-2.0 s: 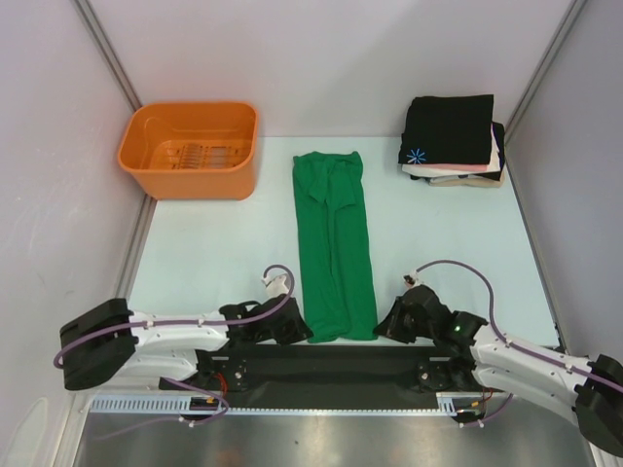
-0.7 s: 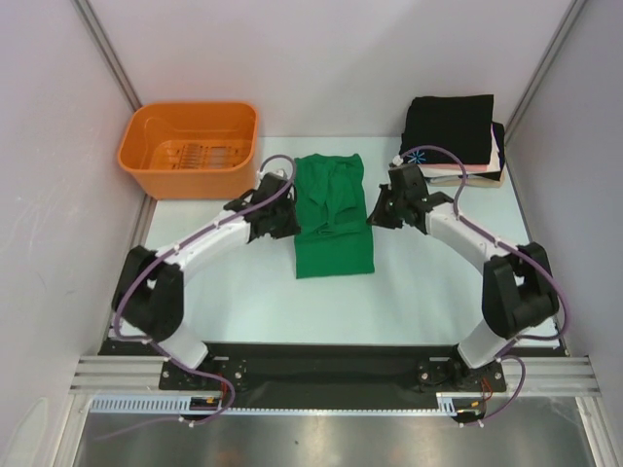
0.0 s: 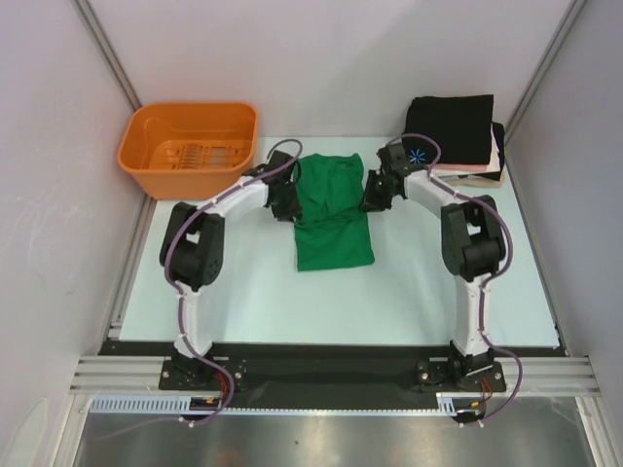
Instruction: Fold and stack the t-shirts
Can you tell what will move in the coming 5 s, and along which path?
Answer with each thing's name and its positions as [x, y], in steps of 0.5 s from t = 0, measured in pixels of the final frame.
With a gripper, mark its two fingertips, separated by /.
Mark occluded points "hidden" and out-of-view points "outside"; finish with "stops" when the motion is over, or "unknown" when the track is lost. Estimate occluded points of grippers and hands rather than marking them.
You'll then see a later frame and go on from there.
green t-shirt: [332, 212] [332, 212] [331, 212] [331, 212] [332, 214] [338, 235] [339, 264] [340, 248] [341, 244] [340, 237] [340, 236]
robot's left gripper: [294, 219]/[300, 218] [280, 218]/[292, 215] [282, 272]/[299, 268] [287, 273]/[307, 267] [303, 270]/[305, 269] [309, 286]/[309, 286] [300, 316]/[300, 316] [306, 257]/[306, 257] [309, 225]/[309, 225] [296, 205]/[314, 196] [279, 215]/[307, 205]
robot's right gripper: [360, 208]/[363, 209] [367, 211]/[384, 215] [365, 262]/[381, 267] [368, 262]/[368, 262] [365, 265]/[365, 265] [369, 284]/[369, 284] [378, 310]/[378, 310] [385, 261]/[385, 261] [380, 226]/[380, 226] [361, 199]/[373, 203] [368, 215]/[389, 224]

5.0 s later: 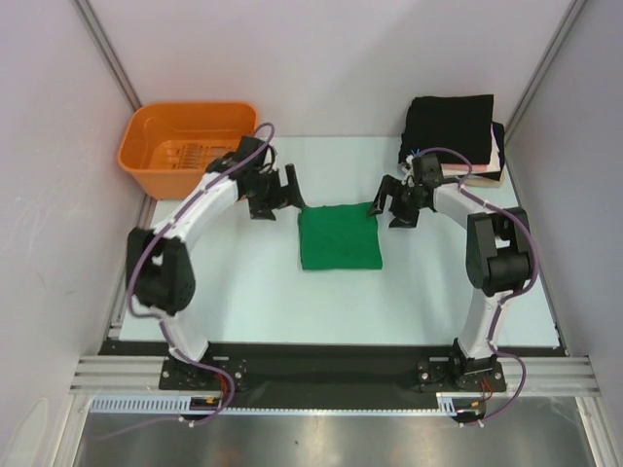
green t-shirt: [340, 236] [340, 236] [342, 232] [362, 204] [397, 159] [414, 125] [427, 119] [438, 114] [445, 118] [449, 124] [450, 125]
robot's left gripper: [276, 217]/[304, 208] [245, 257]/[276, 251] [223, 261]/[256, 255] [210, 254]/[244, 249] stops
robot's right gripper: [368, 215]/[389, 224] [358, 207]/[373, 216] [359, 225]/[359, 225] [371, 181]/[371, 181] [405, 130]/[405, 130] [423, 99]/[423, 99] [437, 95]/[437, 95] [457, 89]/[457, 89] [471, 95]/[471, 95] [477, 111]/[477, 111] [487, 104]/[515, 114]

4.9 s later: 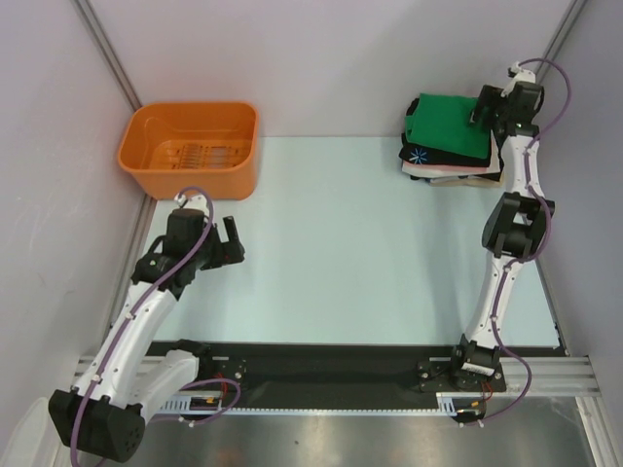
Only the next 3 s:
robot's left gripper: [208, 255]/[242, 249] [206, 253]/[239, 247] [203, 251]/[237, 244] [193, 233]/[228, 229] [208, 237]/[239, 238] [198, 226]/[230, 226] [198, 224]/[230, 223]
robot's right gripper: [474, 112]/[500, 118] [524, 74]/[552, 93] [389, 193]/[419, 195] [367, 258]/[397, 251] [371, 270]/[399, 264] [389, 255]/[424, 253] [449, 243]/[482, 255]

